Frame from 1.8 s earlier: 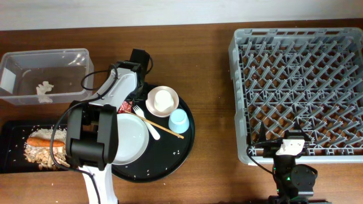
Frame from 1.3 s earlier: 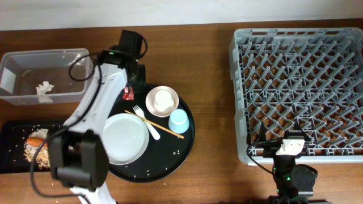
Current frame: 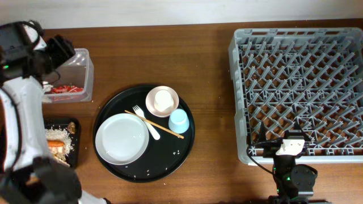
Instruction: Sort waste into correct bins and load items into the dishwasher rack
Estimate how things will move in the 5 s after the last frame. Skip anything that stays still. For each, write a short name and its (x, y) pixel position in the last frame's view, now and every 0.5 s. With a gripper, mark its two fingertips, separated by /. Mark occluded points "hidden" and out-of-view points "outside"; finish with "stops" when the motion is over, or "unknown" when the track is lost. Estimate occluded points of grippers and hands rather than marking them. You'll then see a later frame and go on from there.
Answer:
robot's left gripper: (56, 58)/(72, 45) (92, 91)/(104, 75) (89, 121)/(106, 106) (76, 130)/(97, 109) (72, 132)/(94, 110) stops
robot's right gripper: (263, 123)/(294, 123) (263, 123)/(294, 123) (263, 123)/(294, 123) (247, 126)/(278, 115) (220, 191)/(226, 155) (224, 173)/(234, 141) (237, 130)/(253, 115) (206, 94)/(234, 84) (163, 130)/(186, 116) (163, 120)/(187, 107) (168, 122)/(187, 113)

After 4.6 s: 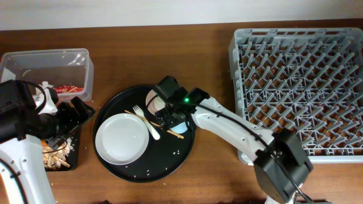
light blue cup: (179, 122) (179, 122) (181, 125) (229, 115) (277, 105) (315, 97) stops
robot's right gripper: (164, 120)/(187, 108) (169, 122)/(186, 113) (173, 122)/(187, 115) (214, 85)/(230, 82) (328, 72)/(348, 82) (320, 75)/(346, 91) (255, 62)/(278, 66) (152, 100)/(176, 89) (149, 99)/(172, 90) (152, 100)/(171, 93) (155, 102)/(172, 96)

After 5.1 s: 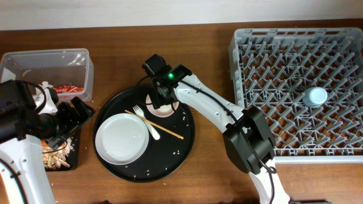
white cup: (164, 101) (223, 80) (292, 95) (316, 125) (306, 126) stops
pink bowl: (162, 101) (166, 107) (168, 110) (168, 110) (168, 110) (168, 110) (168, 110) (194, 93) (227, 71) (256, 47) (257, 43)
robot's right gripper: (156, 102)/(171, 96) (193, 65)/(212, 64) (338, 85)/(355, 99) (319, 113)/(334, 128) (292, 100)/(309, 113) (162, 120)/(180, 109) (153, 126)/(168, 115) (162, 123)/(167, 120) (212, 68)/(212, 68) (258, 28)/(258, 28) (264, 39)/(264, 39)

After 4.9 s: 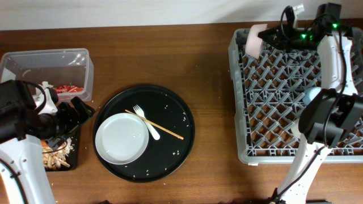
pink bowl: (255, 41) (259, 45) (259, 44) (267, 49) (271, 58) (273, 60) (273, 60) (273, 60) (273, 60) hidden hidden
wooden chopsticks: (154, 125) (154, 125) (154, 125) (154, 125) (154, 125) (154, 125) (154, 124) (158, 117) (172, 98) (241, 58) (248, 60)
white plastic fork: (147, 122) (147, 122) (147, 122) (147, 122) (147, 122) (147, 122) (147, 122) (148, 120) (153, 113) stops
robot's right gripper: (259, 35)/(259, 35) (267, 38)/(267, 38) (262, 37)/(262, 37) (270, 45)/(271, 49) (287, 29)/(306, 46) (168, 100)/(190, 89) (167, 134)/(177, 126) (165, 135)/(173, 128) (170, 122)/(170, 122) (248, 72)/(248, 72) (248, 75)/(250, 75)

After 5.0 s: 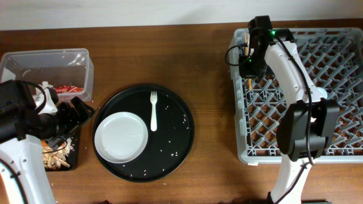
wooden chopsticks: (248, 61) (246, 75) stops
white plastic fork: (154, 111) (154, 111) (154, 111) (154, 111) (156, 112) (161, 114) (167, 111) stops
pale grey plate: (121, 137) (121, 137) (121, 137) (121, 137) (121, 136) (120, 131) (122, 126) stops
robot's right gripper: (247, 76)/(251, 76) (225, 70)/(239, 72) (155, 97)/(172, 95) (147, 106)/(161, 105) (156, 108)/(163, 108) (159, 110)/(163, 110) (167, 96)/(170, 96) (161, 105)/(168, 103) (161, 103)/(164, 102) (171, 100)/(171, 100) (158, 103)/(170, 101)

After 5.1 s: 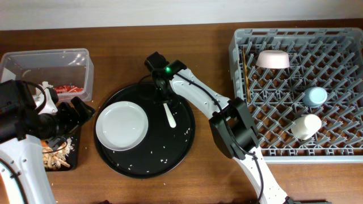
white plastic fork: (167, 109) (164, 109) (161, 111) (183, 89) (233, 65) (247, 63) (242, 66) stops
pale grey plate: (122, 126) (122, 126) (121, 124) (122, 121) (123, 118) (123, 118) (123, 118) (123, 118) (127, 120) (134, 122) (156, 89)
round black tray: (145, 130) (144, 130) (143, 129) (143, 129) (143, 129) (143, 129) (143, 129) (143, 129) (146, 130) (152, 131) (155, 131)
robot's right gripper: (157, 101)/(168, 99) (160, 102)/(161, 102) (159, 104)/(161, 103) (170, 95)/(171, 95) (261, 47)/(261, 47) (247, 57)/(250, 57) (250, 59)/(263, 60) (141, 101)/(167, 93) (142, 121)/(155, 120) (148, 123)/(148, 123) (204, 74)/(204, 74)

